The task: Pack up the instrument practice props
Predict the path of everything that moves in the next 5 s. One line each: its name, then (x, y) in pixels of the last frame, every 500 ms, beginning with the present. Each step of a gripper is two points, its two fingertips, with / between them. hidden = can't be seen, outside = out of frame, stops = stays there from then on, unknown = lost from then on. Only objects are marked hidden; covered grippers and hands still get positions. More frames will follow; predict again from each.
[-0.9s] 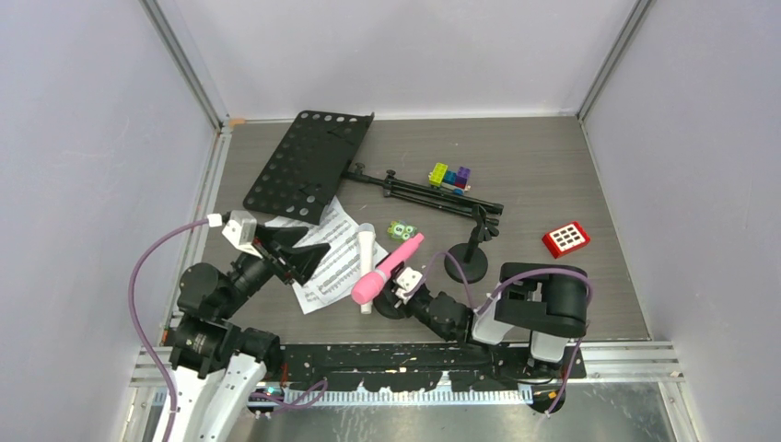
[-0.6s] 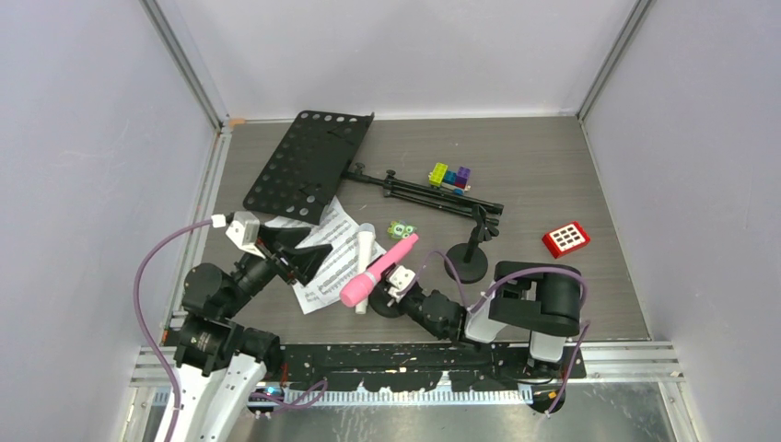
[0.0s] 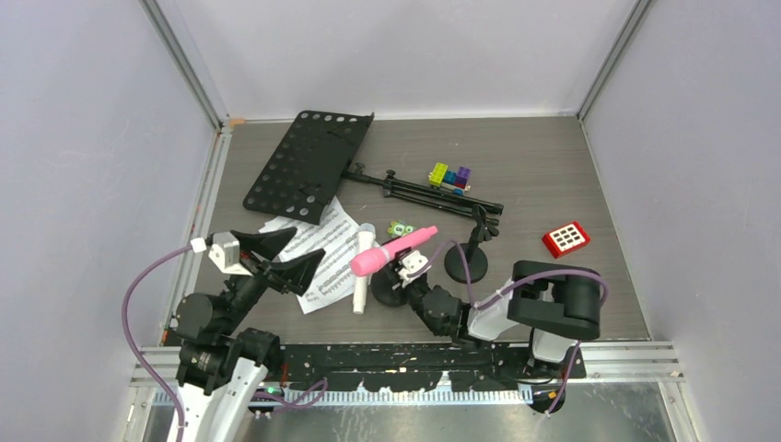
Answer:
pink microphone: (392, 252) (403, 212) (392, 197) (396, 197) (396, 197) (405, 200) (406, 203) (398, 209) (392, 213) (387, 211) (338, 183)
black round-base microphone stand: (392, 278) (384, 248) (376, 246) (379, 253) (382, 257) (392, 261) (393, 262) (388, 263) (385, 263) (383, 264) (401, 276)
robot's left gripper: (297, 227)/(322, 246) (317, 189)/(338, 219) (373, 178)/(385, 224) (398, 177)/(407, 216) (408, 180)/(413, 205) (416, 188)/(420, 212) (413, 188)/(419, 212) (407, 201)/(414, 222) (398, 198)/(406, 219) (397, 195)/(406, 215) (364, 162)/(376, 189)
robot's right gripper: (383, 266)/(389, 262) (377, 230)/(384, 228) (366, 232)/(372, 229) (366, 241)/(372, 238) (365, 246)/(371, 244) (384, 248)/(390, 245) (386, 246)/(392, 244) (380, 253)/(386, 250) (378, 247)/(384, 243) (374, 249)/(381, 245) (392, 265)/(397, 261)

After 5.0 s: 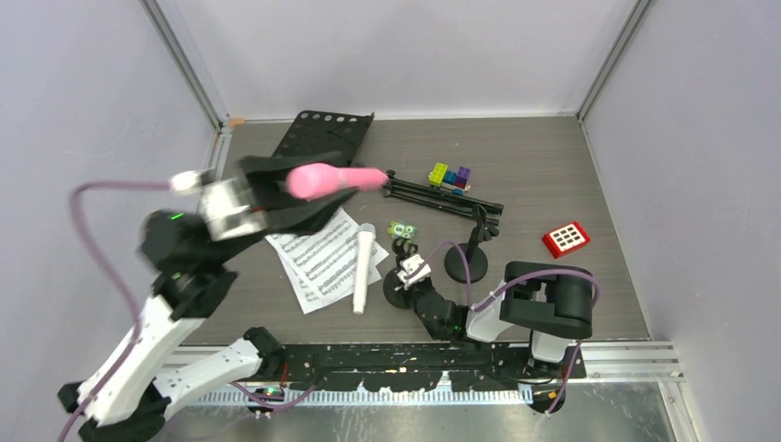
pink microphone: (333, 181) (303, 190) (309, 227) (326, 261) (335, 273) (341, 273) (337, 267) (332, 264) stops
black round-base microphone stand: (403, 277) (408, 273) (412, 267) stops
robot's left gripper: (344, 157)/(358, 185) (280, 159)/(300, 185) (309, 203)/(327, 210) (327, 236)/(345, 240) (331, 242)/(348, 244) (346, 242)/(362, 244) (340, 233)/(356, 235) (334, 232)/(359, 235) (325, 209)/(361, 213) (289, 233)/(328, 233) (262, 248)/(303, 247)
robot's right gripper: (395, 267)/(401, 264) (400, 265)/(406, 262) (408, 254)/(414, 252) (401, 257)/(415, 252) (395, 262)/(427, 245) (406, 275)/(437, 253) (409, 278)/(440, 255) (411, 279)/(442, 257) (418, 274)/(453, 258) (451, 263)/(491, 258) (509, 235)/(548, 235)

